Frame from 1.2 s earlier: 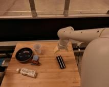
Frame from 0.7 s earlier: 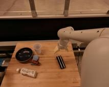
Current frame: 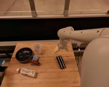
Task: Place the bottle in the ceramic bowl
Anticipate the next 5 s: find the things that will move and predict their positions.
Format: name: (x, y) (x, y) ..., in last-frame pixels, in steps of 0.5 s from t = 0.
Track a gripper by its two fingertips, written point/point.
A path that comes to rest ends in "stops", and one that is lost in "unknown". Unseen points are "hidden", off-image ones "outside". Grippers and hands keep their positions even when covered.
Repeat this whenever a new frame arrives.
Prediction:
robot's right gripper: (55, 53)/(66, 51) (55, 53)/(66, 51) (55, 53)/(66, 51) (52, 54)/(63, 51) (41, 56)/(50, 51) (31, 64)/(40, 56) (31, 64)/(40, 56) (27, 66)/(36, 57) (22, 70)/(31, 60) (21, 74)/(29, 64) (21, 77)/(30, 67)

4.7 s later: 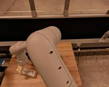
white labeled plastic bottle: (27, 73) (27, 73) (27, 73) (27, 74) (28, 72) (30, 66) (30, 61) (30, 57) (29, 53) (26, 52) (25, 51)
robot's right gripper: (21, 75)/(30, 65) (21, 77)/(30, 67) (22, 78)/(30, 70) (25, 76)/(28, 73) (27, 73)/(28, 72) (29, 66)/(29, 66) (31, 60)/(32, 59) (30, 55)/(30, 55) (29, 53)/(30, 53) (26, 52)/(26, 51) (25, 52)/(25, 51)

